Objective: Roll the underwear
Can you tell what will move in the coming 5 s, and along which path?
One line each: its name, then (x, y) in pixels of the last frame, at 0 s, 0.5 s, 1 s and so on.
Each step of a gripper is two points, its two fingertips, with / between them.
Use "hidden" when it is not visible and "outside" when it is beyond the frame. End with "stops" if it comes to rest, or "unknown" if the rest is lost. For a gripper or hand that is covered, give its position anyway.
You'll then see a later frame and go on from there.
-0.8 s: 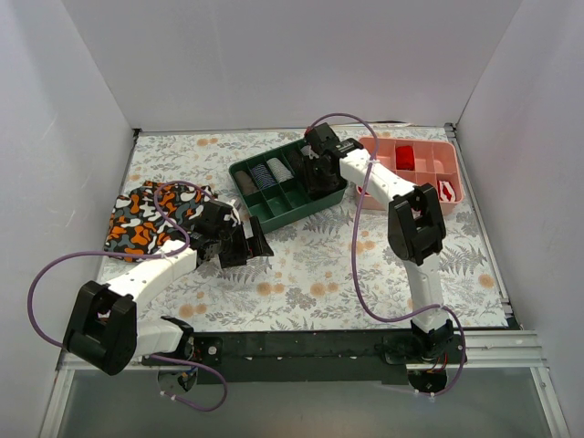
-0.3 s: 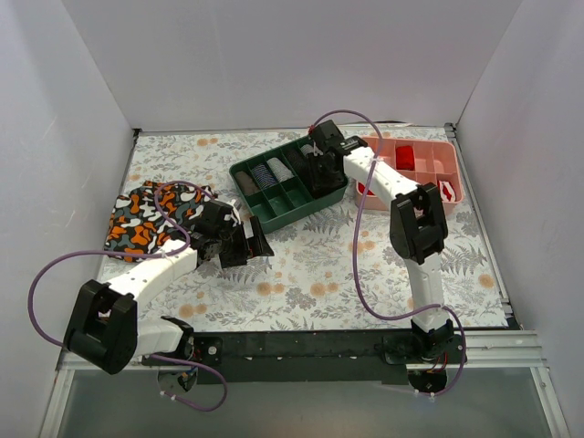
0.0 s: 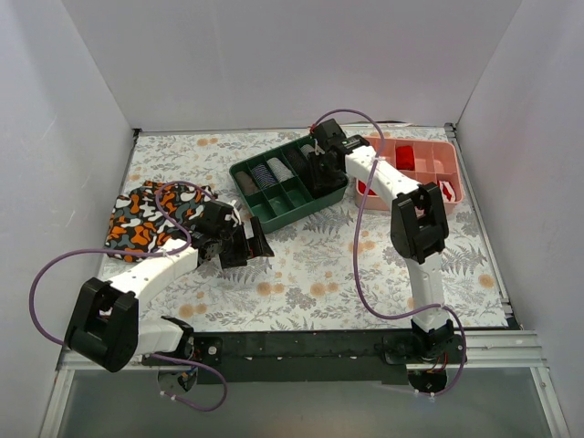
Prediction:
robot's right gripper: (317, 189)/(326, 187) (314, 193)/(323, 191) (313, 200)/(322, 197) (314, 209)/(323, 206) (307, 199)/(325, 191) (317, 183)/(317, 183) (317, 184)/(317, 184) (315, 187)/(315, 187) (314, 181)/(314, 181) (311, 187)/(311, 187) (310, 190)/(310, 190)

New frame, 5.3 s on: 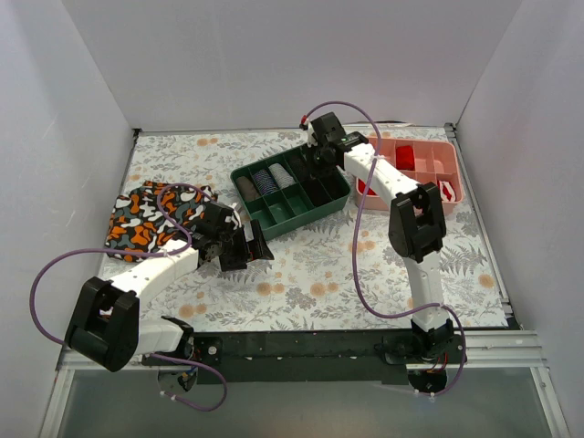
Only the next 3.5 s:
green divided tray: (290, 189) (290, 189) (290, 189) (290, 189) (290, 189) (290, 188) (286, 180) (285, 178)
robot's left gripper: (246, 266)/(273, 257) (246, 265)/(273, 256) (246, 265)/(272, 256) (245, 262)/(271, 253) (246, 251)/(272, 243) (244, 245)/(271, 238) (241, 244)/(268, 236) (246, 234)/(273, 227)
robot's right gripper: (309, 178)/(309, 178) (310, 177)/(310, 177) (308, 186)/(308, 186) (311, 166)/(312, 166) (319, 228)/(321, 228) (289, 242)/(290, 241) (271, 229)/(275, 227) (292, 224)/(312, 215)

